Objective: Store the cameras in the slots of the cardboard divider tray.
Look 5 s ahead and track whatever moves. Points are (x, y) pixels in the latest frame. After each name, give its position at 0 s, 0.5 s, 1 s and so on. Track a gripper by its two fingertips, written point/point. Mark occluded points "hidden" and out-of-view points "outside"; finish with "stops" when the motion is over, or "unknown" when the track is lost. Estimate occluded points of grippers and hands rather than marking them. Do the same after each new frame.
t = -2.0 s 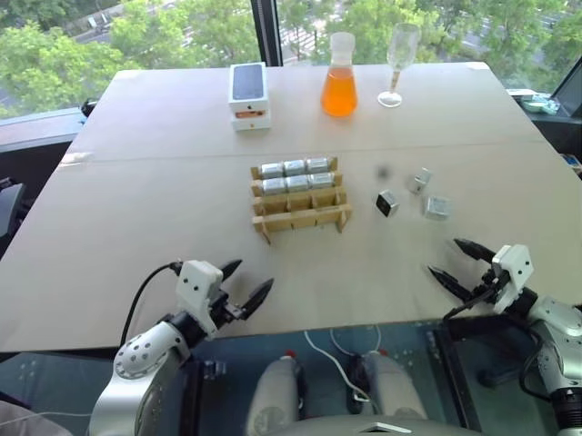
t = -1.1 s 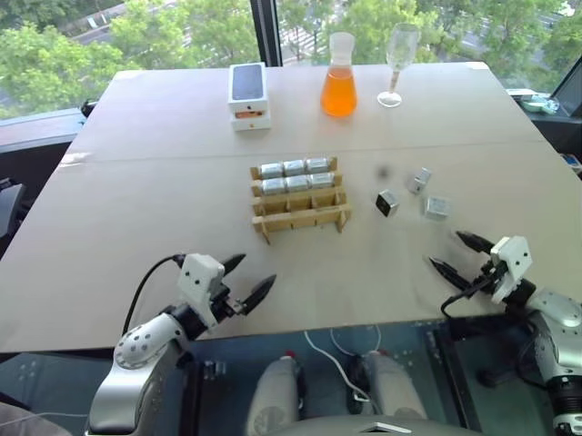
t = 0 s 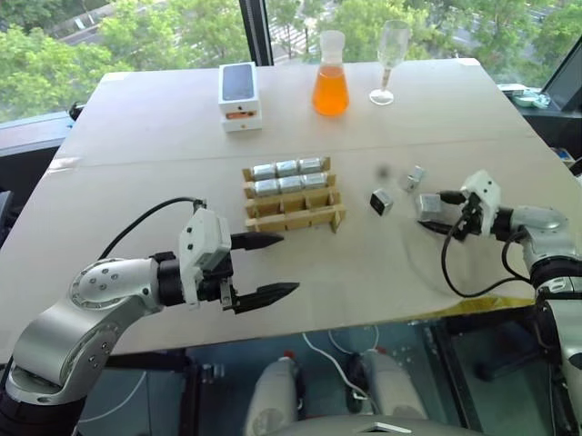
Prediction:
small silver camera: (429, 207) (425, 206) (381, 185) (352, 200) (329, 213) (326, 216) (323, 222) (323, 225) (322, 225) (316, 209) (280, 188)
left gripper: (284, 238)/(300, 284) (284, 233)/(301, 279) (288, 173)/(315, 198) (311, 181)/(331, 204) (329, 188)/(345, 210) (328, 194)/(342, 214) (324, 205)/(335, 225) (325, 209)/(333, 225) (326, 209)/(333, 223) (318, 194)/(325, 208) (276, 174)/(288, 191)
right gripper: (435, 193)/(417, 221) (428, 195)/(415, 216) (378, 166)/(372, 203) (343, 181)/(345, 216) (315, 193)/(323, 226) (312, 198)/(322, 229) (310, 205)/(322, 234) (313, 208)/(322, 236) (309, 199)/(325, 242) (334, 200)/(339, 247) (388, 225)/(376, 267)

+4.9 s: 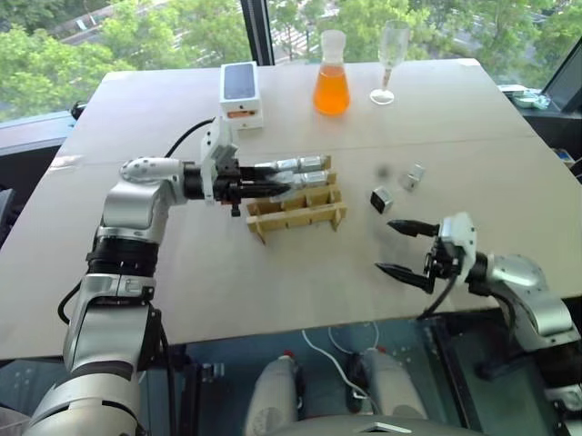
small silver camera: (284, 186) (270, 195) (272, 203) (273, 207) (272, 208) (267, 208) (265, 208) (264, 208) (260, 209) stops
small silver camera with black face: (382, 200) (385, 201) (386, 201) (387, 202) (386, 202) (383, 201) (381, 200) (378, 200) (312, 188) (290, 200) (284, 206)
left gripper: (278, 170)/(291, 188) (270, 186)/(279, 201) (272, 191)/(281, 207) (274, 194)/(282, 213) (278, 194)/(283, 223) (270, 192)/(279, 234) (262, 198)/(278, 241) (255, 204)/(276, 245) (221, 214)/(250, 248) (223, 230)/(257, 262) (224, 235)/(260, 267)
right gripper: (387, 223)/(375, 264) (394, 232)/(382, 274) (396, 229)/(383, 271) (396, 226)/(383, 265) (399, 219)/(383, 255) (405, 196)/(378, 219) (397, 193)/(375, 208) (388, 193)/(372, 203) (312, 176)/(301, 195) (291, 185)/(281, 207) (286, 192)/(275, 213)

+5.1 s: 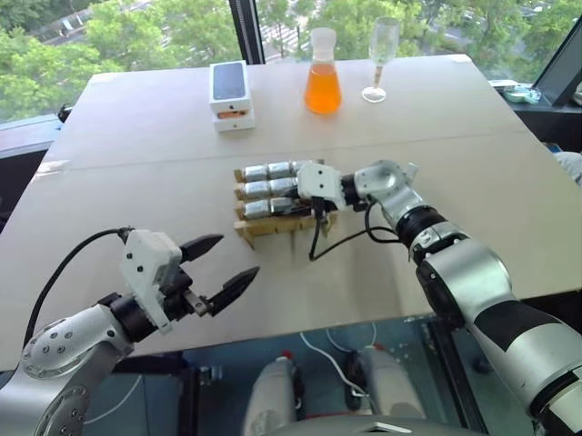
small silver camera: (408, 175) hidden hidden hidden (406, 176) hidden (326, 163) (312, 191) (309, 203) (311, 208) (315, 208)
left gripper: (224, 235)/(260, 267) (224, 230)/(259, 262) (233, 223)/(266, 256) (239, 218)/(270, 252) (245, 213)/(275, 249) (245, 214)/(274, 249) (242, 220)/(271, 254) (240, 231)/(270, 266) (237, 241)/(267, 276) (234, 241)/(265, 275) (232, 244)/(265, 277)
right gripper: (285, 193)/(274, 213) (290, 175)/(287, 203) (325, 144)/(319, 171) (364, 157)/(352, 175) (402, 170)/(385, 179) (398, 164)/(384, 171) (330, 155)/(319, 170) (313, 179)/(307, 200) (311, 190)/(304, 212) (308, 191)/(308, 232) (336, 158)/(333, 197)

